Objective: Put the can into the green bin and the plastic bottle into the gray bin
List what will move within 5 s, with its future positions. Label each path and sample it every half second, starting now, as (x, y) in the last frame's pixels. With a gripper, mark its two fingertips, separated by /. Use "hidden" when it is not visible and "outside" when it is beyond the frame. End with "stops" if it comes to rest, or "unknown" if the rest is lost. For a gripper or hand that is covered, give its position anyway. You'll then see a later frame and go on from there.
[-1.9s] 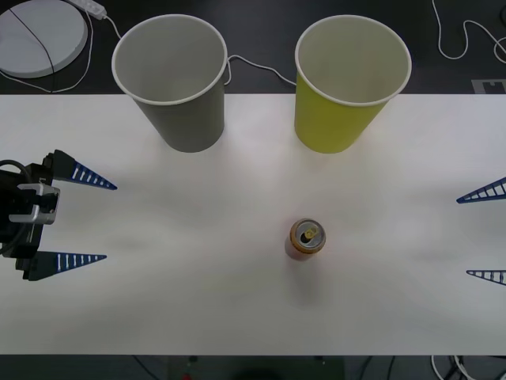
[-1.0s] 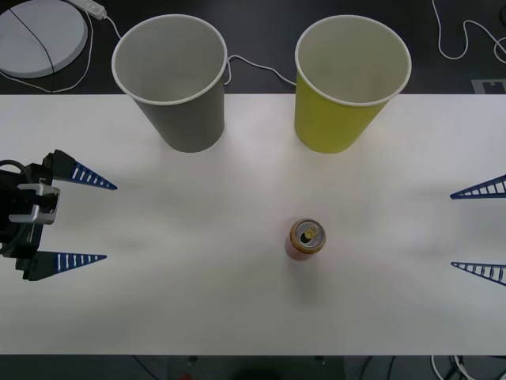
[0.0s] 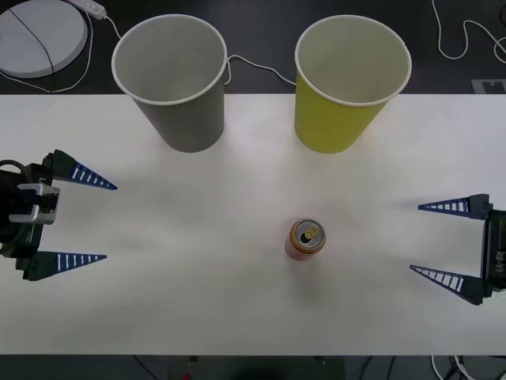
orange and red drink can: (305, 239) (305, 239) (305, 239) (305, 239) (305, 239) (305, 239) (305, 239) (304, 238) (322, 237) (356, 229) (393, 217)
robot's right gripper: (413, 267)/(420, 211) (393, 271)/(401, 217) (362, 272)/(373, 221) (329, 275)/(343, 226) (307, 272)/(321, 224) (287, 265)/(303, 219) (282, 261)/(298, 218) (286, 246)/(290, 234) (304, 246)/(307, 235) (339, 241)/(342, 229) (374, 226)/(377, 215)

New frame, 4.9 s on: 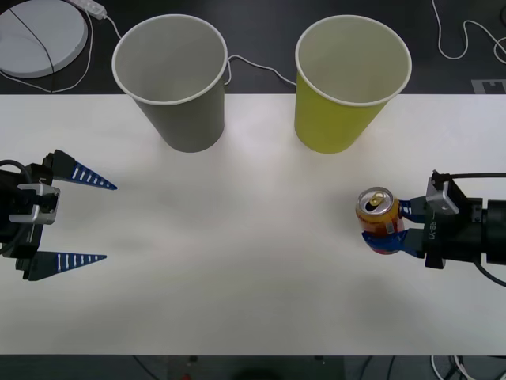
orange and red drink can: (380, 220) (429, 207) (479, 171) (454, 105) (419, 54) (381, 36) (372, 35) hidden hidden (337, 107) (338, 105)
robot's right gripper: (363, 229)/(366, 217) (408, 217)/(411, 206) (456, 182)/(462, 173) (448, 123)/(454, 115) (394, 69)/(400, 61) (360, 49)/(367, 41) (354, 51)/(361, 44) (355, 47)/(371, 30) (355, 50)/(384, 15) (391, 41)/(406, 1) (422, 83)/(427, 32)

